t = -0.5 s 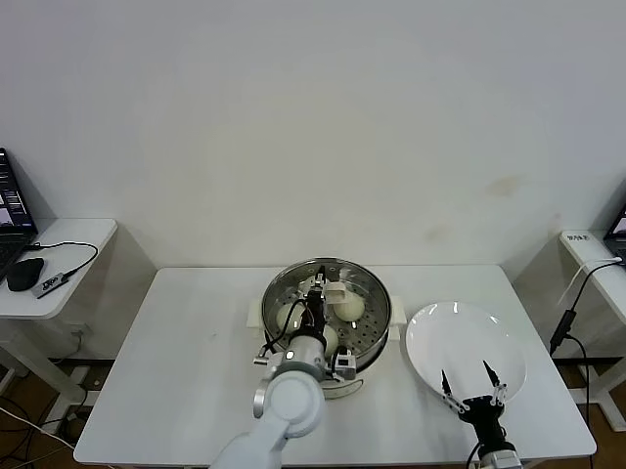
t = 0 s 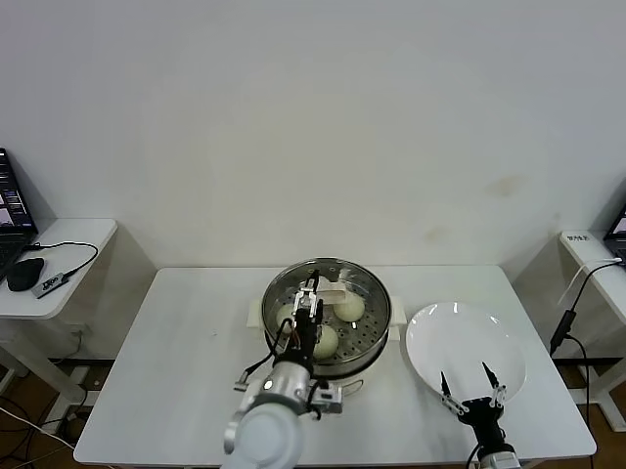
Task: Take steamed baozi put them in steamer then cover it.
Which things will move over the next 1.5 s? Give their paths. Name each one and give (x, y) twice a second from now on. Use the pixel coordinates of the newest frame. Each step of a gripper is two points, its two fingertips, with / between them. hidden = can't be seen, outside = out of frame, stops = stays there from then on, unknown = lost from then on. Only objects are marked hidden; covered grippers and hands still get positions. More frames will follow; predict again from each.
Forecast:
robot's left gripper: (319, 270)/(324, 297) (262, 283)/(292, 313) (171, 329)/(216, 338) (157, 368)/(201, 368)
robot's right gripper: (483, 361)/(444, 369) (481, 362)/(442, 371) (473, 373)/(434, 385) (464, 386)/(424, 396)

